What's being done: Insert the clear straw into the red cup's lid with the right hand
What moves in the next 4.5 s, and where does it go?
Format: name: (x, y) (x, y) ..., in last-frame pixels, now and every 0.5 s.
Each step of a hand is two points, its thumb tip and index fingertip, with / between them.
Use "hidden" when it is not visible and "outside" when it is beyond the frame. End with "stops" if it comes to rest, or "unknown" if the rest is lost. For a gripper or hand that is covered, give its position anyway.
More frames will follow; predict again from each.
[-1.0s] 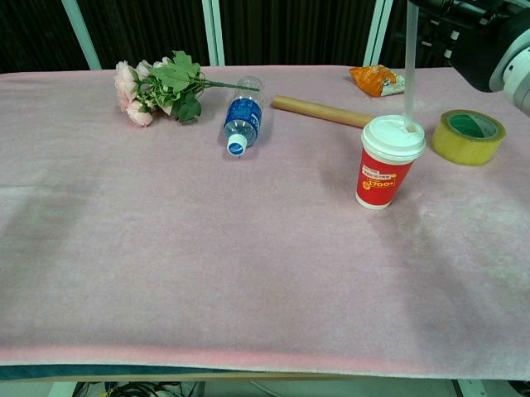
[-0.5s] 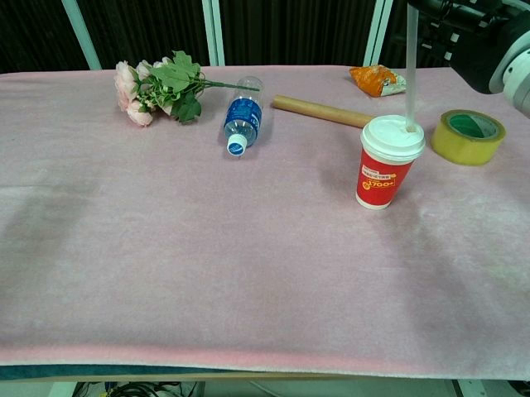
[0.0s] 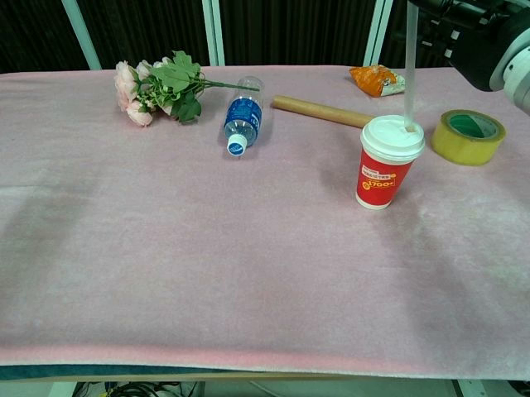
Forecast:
clear straw: (411, 50) (412, 51) (419, 59) (423, 70) (422, 85) (419, 103) (414, 123) (411, 137) stops
right robot hand: (412, 0)/(408, 0) (413, 0)/(411, 0) (422, 10)/(422, 6) (428, 25)/(431, 20) (426, 45)/(431, 39) (427, 65)/(430, 58) (425, 89)/(417, 77) (426, 107)/(416, 92) (424, 119)/(412, 102) (439, 121)/(440, 77)

